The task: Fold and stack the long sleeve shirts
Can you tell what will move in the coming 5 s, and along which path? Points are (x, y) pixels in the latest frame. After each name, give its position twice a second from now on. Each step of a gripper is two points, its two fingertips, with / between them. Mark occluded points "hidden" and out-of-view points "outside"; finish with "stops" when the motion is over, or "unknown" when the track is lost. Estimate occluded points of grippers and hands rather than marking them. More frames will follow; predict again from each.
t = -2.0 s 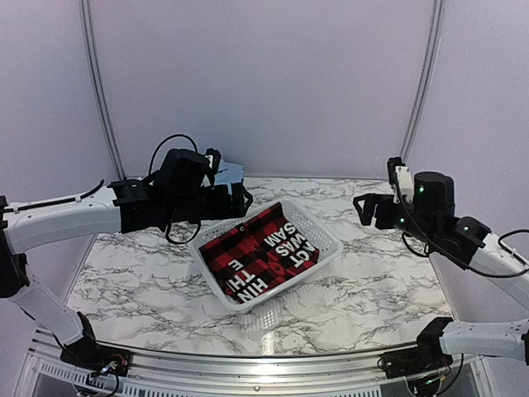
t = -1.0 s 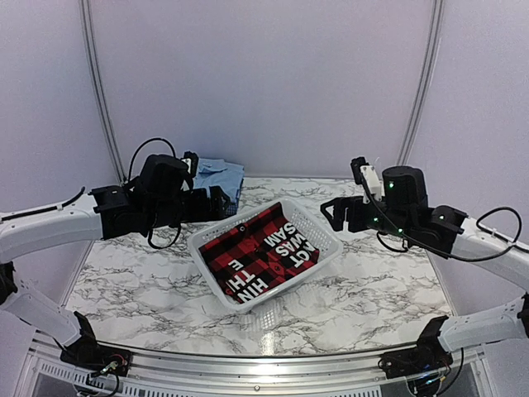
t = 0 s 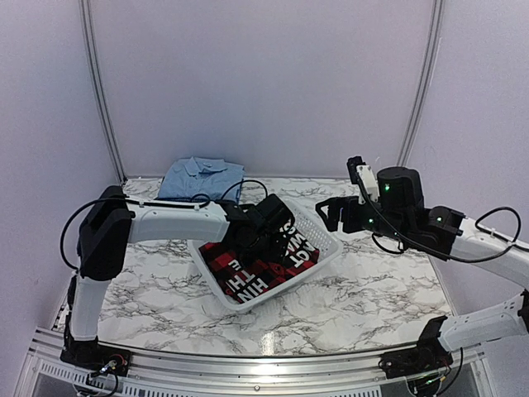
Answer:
red and black plaid shirt: (259, 254) (259, 257) (244, 221) (188, 173) (120, 210) (168, 258) (171, 267) stops
white plastic basket: (265, 254) (265, 254) (265, 254) (265, 254) (269, 252) (290, 243) (305, 239) (307, 230) (326, 213) (341, 206) (346, 207)
robot's left gripper: (257, 247)/(282, 254) (270, 254)/(270, 254) (250, 165)/(250, 165) (150, 112)/(150, 112) (122, 161)/(122, 161) (152, 229)/(152, 229) (157, 238)/(157, 238) (147, 248)/(147, 248) stops
robot's right gripper: (317, 207)/(347, 203) (321, 210)/(352, 206) (321, 212)/(352, 208) (302, 228)/(331, 221) (263, 222)/(291, 219) (303, 209)/(330, 212) (257, 210)/(287, 205) (212, 267)/(244, 256) (249, 274)/(280, 268) (296, 239)/(327, 241) (228, 210)/(259, 209)

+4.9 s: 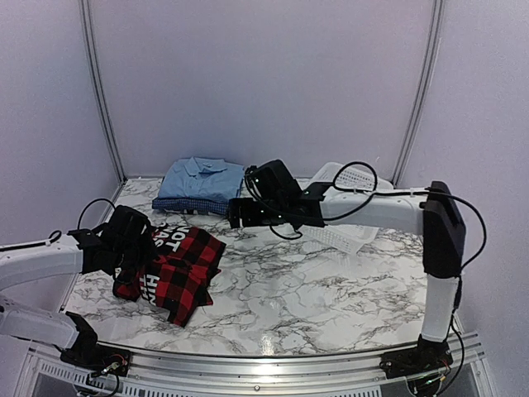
red and black plaid shirt: (170, 270) (170, 270) (172, 270) (185, 265) (216, 256) (240, 269) (246, 272) (246, 272) (247, 272) (245, 267) (246, 237)
white plastic basket: (345, 207) (357, 206) (382, 202) (395, 199) stops
robot's left gripper: (150, 249)/(150, 249) (151, 249)/(151, 249) (154, 249)/(154, 249) (173, 242)/(173, 242) (265, 186)/(265, 186) (206, 241)/(227, 232) (206, 240)/(228, 237) (192, 299)/(211, 300) (215, 309)/(220, 309) (192, 255)/(192, 255) (137, 195)/(137, 195)
robot's right gripper: (229, 215)/(261, 213) (260, 210)/(289, 209) (310, 207)/(339, 209) (327, 202)/(352, 206) (320, 172)/(347, 177) (330, 185)/(358, 188) (308, 250)/(336, 240) (245, 283)/(271, 262) (248, 269)/(262, 261) (285, 238)/(285, 238) (344, 217)/(344, 217)

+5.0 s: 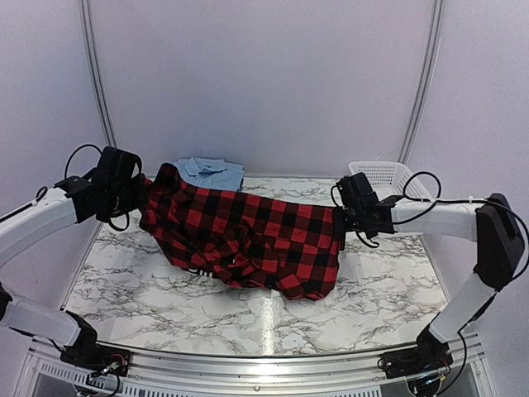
red and black plaid shirt: (246, 237) (232, 241) (232, 241) (232, 242) (232, 244) (232, 251) (232, 257) stops
robot's left gripper: (137, 195)/(137, 195) (123, 215)/(146, 203) (158, 275)/(180, 262) (199, 280)/(210, 272) (179, 250)/(179, 250) (154, 261)/(154, 261) (133, 281)/(147, 274) (187, 301)/(203, 303) (210, 306)/(212, 306) (257, 277)/(257, 277) (283, 249)/(283, 249)
robot's right gripper: (344, 217)/(344, 217) (309, 215)/(332, 209) (282, 273)/(304, 258) (276, 292)/(299, 274) (309, 271)/(309, 271) (355, 261)/(356, 261) (324, 264)/(342, 258) (287, 270)/(306, 263) (284, 271)/(304, 264) (258, 280)/(286, 262) (288, 237)/(320, 226)

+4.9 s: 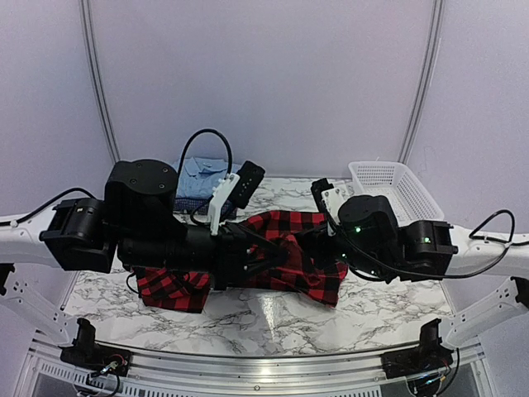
red and black plaid shirt: (234, 258) (223, 239) (223, 237) (225, 239) (228, 244) stops
robot's left gripper: (286, 254)/(286, 254) (198, 119)/(198, 119) (211, 109)/(211, 109) (207, 114)/(207, 114) (225, 158)/(225, 158) (217, 166)/(221, 164) (186, 186)/(204, 178) (152, 228)/(168, 221) (158, 237)/(171, 233) (167, 229)/(170, 228) (169, 224)/(169, 224)
robot's right gripper: (287, 237)/(320, 226) (295, 237)/(324, 231) (288, 247)/(314, 239) (286, 232)/(310, 226) (313, 222)/(331, 220) (314, 225)/(330, 223) (316, 227)/(327, 227) (318, 233)/(328, 234) stops

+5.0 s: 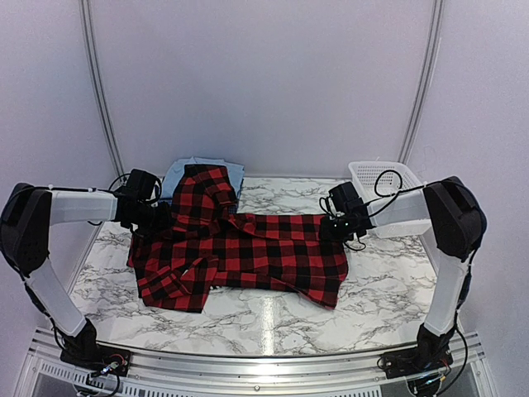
robot's left gripper: (169, 224)/(169, 224) (170, 221)/(170, 221) (170, 221)/(170, 221) (170, 221)/(170, 221) (171, 218)/(171, 218) (171, 215)/(171, 215) (172, 212)/(172, 212) (167, 180)/(167, 180) (163, 186)/(168, 183) (141, 183)/(165, 169) (145, 262)/(163, 253)
robot's right gripper: (320, 235)/(329, 235) (319, 236)/(327, 237) (315, 235)/(326, 235) (316, 234)/(325, 234) (320, 239)/(327, 239) (321, 235)/(323, 235) (322, 233)/(322, 233) (322, 202)/(322, 202) (323, 198)/(323, 198) (316, 184)/(332, 186) (309, 245)/(327, 242)

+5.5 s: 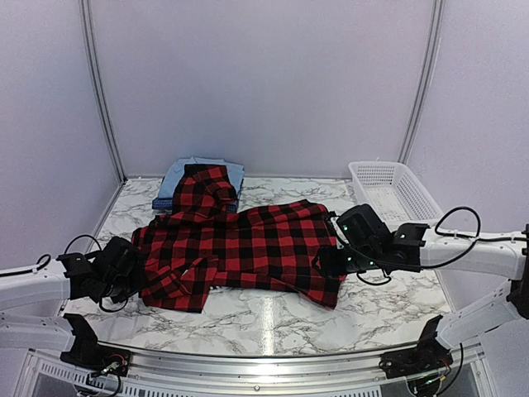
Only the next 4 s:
red and black plaid shirt: (231, 243) (231, 243) (231, 243) (231, 242) (233, 247) (234, 253) (233, 257) (231, 258) (228, 255)
robot's left gripper: (132, 286)/(146, 277) (137, 281)/(148, 274) (140, 282)/(145, 278) (140, 233)/(140, 233) (152, 235)/(152, 235) (164, 266)/(164, 266) (146, 297)/(146, 297) (122, 264)/(122, 264) (139, 196)/(139, 196)
robot's right gripper: (313, 263)/(331, 261) (314, 264)/(332, 261) (315, 263)/(334, 260) (331, 285)/(348, 282) (331, 303)/(346, 301) (336, 306)/(336, 306) (353, 303)/(353, 303) (356, 303)/(356, 303) (353, 281)/(353, 281)

